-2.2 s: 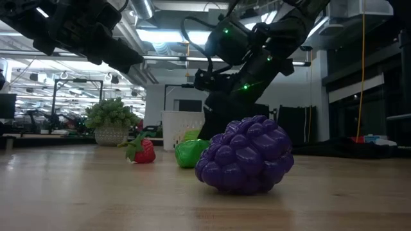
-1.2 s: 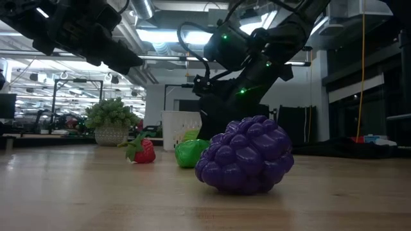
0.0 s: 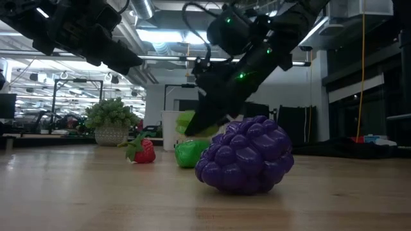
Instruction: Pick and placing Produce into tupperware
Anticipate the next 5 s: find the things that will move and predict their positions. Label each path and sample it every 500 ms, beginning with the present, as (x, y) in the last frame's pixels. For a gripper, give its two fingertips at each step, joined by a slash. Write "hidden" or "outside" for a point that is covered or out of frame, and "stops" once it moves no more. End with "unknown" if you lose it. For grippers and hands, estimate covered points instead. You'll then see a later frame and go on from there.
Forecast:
light green toy fruit: (196, 124) (209, 87) (225, 64) (242, 65) (241, 74) (227, 79) (207, 91) (212, 85) (220, 85) (207, 96) (197, 108)
robot's right gripper: (187, 135)/(194, 136) (193, 86)/(199, 89) (216, 64)/(219, 70) (229, 64)/(229, 71) (229, 75)/(234, 80) (214, 82)/(221, 86) (198, 97)/(204, 99) (209, 92)/(212, 93) (216, 92)/(218, 94) (202, 102)/(204, 104) (193, 115)/(196, 116)

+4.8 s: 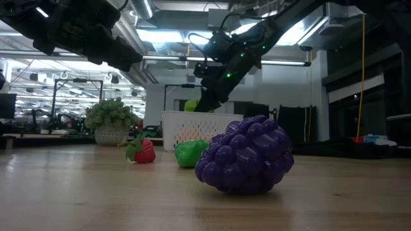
robot's left gripper: (141, 58)/(138, 57) (140, 58)/(139, 57) (141, 59)/(138, 57) (142, 59)/(137, 56) (143, 59)/(136, 55) (150, 47)/(143, 41) (151, 52)/(147, 48) (153, 65)/(152, 62) (141, 69)/(142, 68) (129, 84)/(130, 83) (142, 86)/(146, 86)
robot's right gripper: (194, 116)/(197, 116) (189, 113)/(192, 113) (187, 110)/(192, 111) (200, 91)/(203, 94) (247, 61)/(245, 69) (280, 65)/(275, 74) (281, 66)/(275, 75) (282, 69)/(276, 77) (284, 80)/(278, 88) (289, 83)/(281, 93) (289, 83)/(282, 93)

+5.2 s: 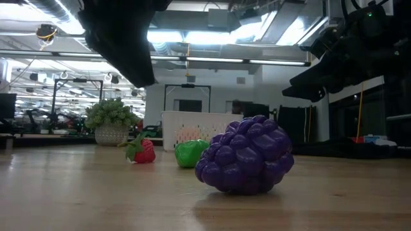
red toy strawberry: (141, 150) (141, 150) (141, 150) (141, 150) (141, 150) (140, 150) (140, 150) (140, 150) (140, 150) (141, 148) (147, 119)
robot's left gripper: (142, 87)/(149, 85) (143, 84)/(154, 80) (148, 97)/(167, 93) (138, 136)/(156, 141) (135, 145)/(152, 153) (134, 148)/(151, 157) (128, 155)/(142, 164) (130, 156)/(143, 165) (133, 159)/(141, 163) (131, 160)/(138, 164) (134, 157)/(138, 163)
robot's right gripper: (289, 83)/(282, 93) (290, 86)/(283, 96) (291, 86)/(283, 97) (291, 87)/(284, 98) (292, 87)/(284, 99) (298, 83)/(287, 96) stops

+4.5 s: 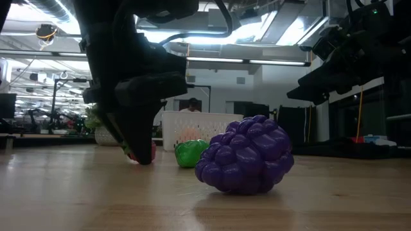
red toy strawberry: (141, 150) (146, 121) (152, 92) (158, 64) (169, 64) (181, 65) (192, 66) (192, 77) (191, 88) (191, 95) (193, 94)
robot's left gripper: (131, 160)/(138, 164) (134, 158)/(138, 163) (149, 107)/(152, 109) (158, 74)/(160, 73) (181, 79)/(182, 74) (196, 72)/(196, 68) (199, 72)/(199, 67) (195, 79)/(195, 75) (196, 92)/(196, 90) (191, 103)/(191, 100) (191, 100)/(191, 98)
robot's right gripper: (298, 83)/(287, 96) (298, 83)/(287, 96) (299, 87)/(288, 99) (299, 86)/(287, 97) (297, 80)/(285, 91) (294, 71)/(282, 82) (288, 71)/(279, 80) (288, 72)/(279, 80) (288, 72)/(279, 82) (289, 78)/(282, 91) (290, 78)/(282, 91)

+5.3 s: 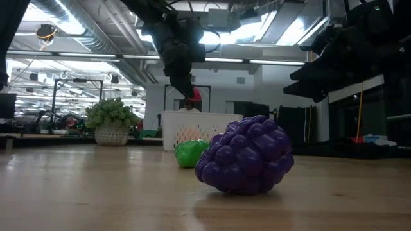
red toy strawberry: (191, 95) (195, 94) (208, 104) (218, 113) (218, 116) hidden hidden hidden hidden hidden hidden
robot's left gripper: (192, 100)/(192, 98) (196, 99)/(196, 96) (210, 102)/(210, 100) (222, 118)/(222, 116) (224, 121)/(224, 119) (225, 120)/(225, 117) (227, 96)/(227, 92) (214, 77)/(211, 71) (181, 60)/(175, 52) (164, 57)/(154, 48) (164, 56)/(153, 46)
robot's right gripper: (290, 78)/(282, 91) (290, 80)/(283, 92) (290, 81)/(283, 93) (291, 84)/(283, 95) (291, 84)/(283, 96) (291, 84)/(283, 96) (291, 86)/(284, 97) (293, 88)/(284, 98) (294, 64)/(281, 75) (299, 50)/(283, 63) (299, 54)/(283, 67)

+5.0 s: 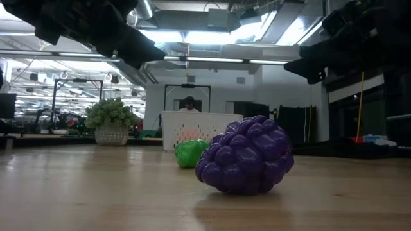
robot's left gripper: (164, 56)/(153, 46) (166, 54)/(163, 43) (185, 63)/(193, 54) (194, 87)/(210, 82) (184, 100)/(201, 97) (180, 112)/(197, 112) (184, 115)/(210, 113) (184, 116)/(211, 114) (180, 144)/(208, 148) (180, 160)/(208, 168) (188, 164)/(203, 169)
robot's right gripper: (299, 54)/(283, 67) (301, 61)/(285, 73) (310, 55)/(290, 70) (320, 51)/(295, 67) (326, 52)/(299, 68) (326, 51)/(299, 68) (326, 51)/(299, 69) (326, 51)/(299, 69) (326, 49)/(299, 67) stops

